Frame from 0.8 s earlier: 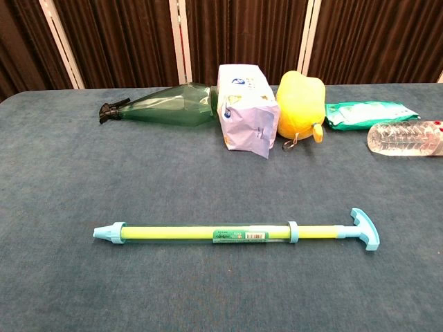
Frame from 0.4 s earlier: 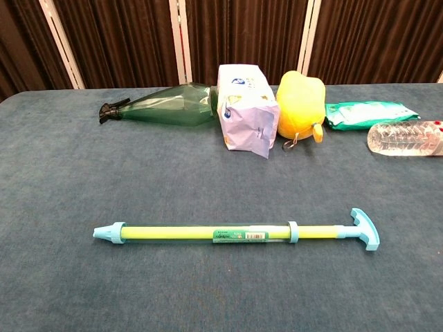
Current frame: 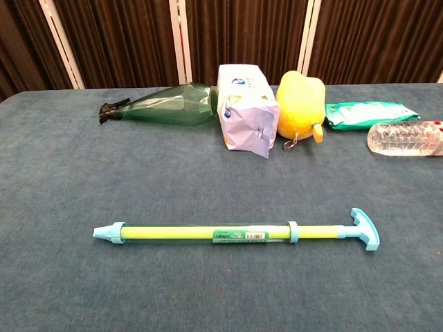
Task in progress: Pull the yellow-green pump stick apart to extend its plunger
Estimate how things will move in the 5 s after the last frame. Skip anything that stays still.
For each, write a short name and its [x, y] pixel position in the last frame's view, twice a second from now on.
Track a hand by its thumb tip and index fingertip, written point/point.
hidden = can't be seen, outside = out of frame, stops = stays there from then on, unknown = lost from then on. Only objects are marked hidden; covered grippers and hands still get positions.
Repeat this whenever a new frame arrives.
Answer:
yellow-green pump stick with blue ends: [236, 233] [236, 233] [236, 233] [236, 232] [231, 224] [231, 221] [239, 222] [242, 222] [244, 223] [249, 216] [252, 205]
left robot hand: outside [129, 214]/[132, 182] [140, 230]/[144, 200] [153, 246]/[155, 222] [151, 242]/[150, 221] [152, 240]/[151, 220] [160, 240]/[159, 220] [162, 240]/[161, 219] [165, 240]/[163, 220] [160, 232]/[159, 211] [150, 222]/[150, 200]
right robot hand: outside outside outside outside outside [429, 243]/[410, 196] [380, 231]/[365, 188] [352, 242]/[340, 203] [336, 245]/[328, 210] [342, 227]/[351, 206] [356, 207]/[376, 193]

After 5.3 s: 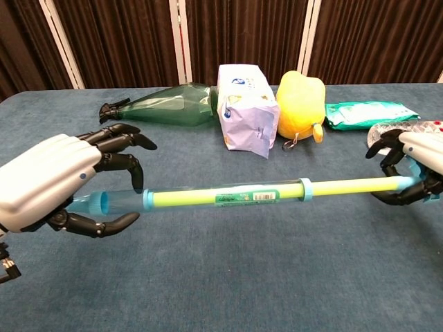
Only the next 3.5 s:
yellow-green pump stick with blue ends: [253, 194] [249, 181] [248, 168] [246, 162] [247, 171] [255, 194] [249, 188] [249, 188]
left robot hand: [138, 214]/[138, 192] [110, 207]/[112, 183] [78, 196]/[81, 172] [63, 193]/[67, 169] [59, 190]/[66, 145] [63, 181]/[76, 93] [26, 160]/[37, 67] outside
right robot hand: [372, 192]/[393, 178] [398, 174]/[419, 159] [419, 166]/[438, 150] [429, 162]/[442, 146] [430, 165]/[442, 147] [434, 170]/[442, 142] [442, 160]/[436, 113] outside

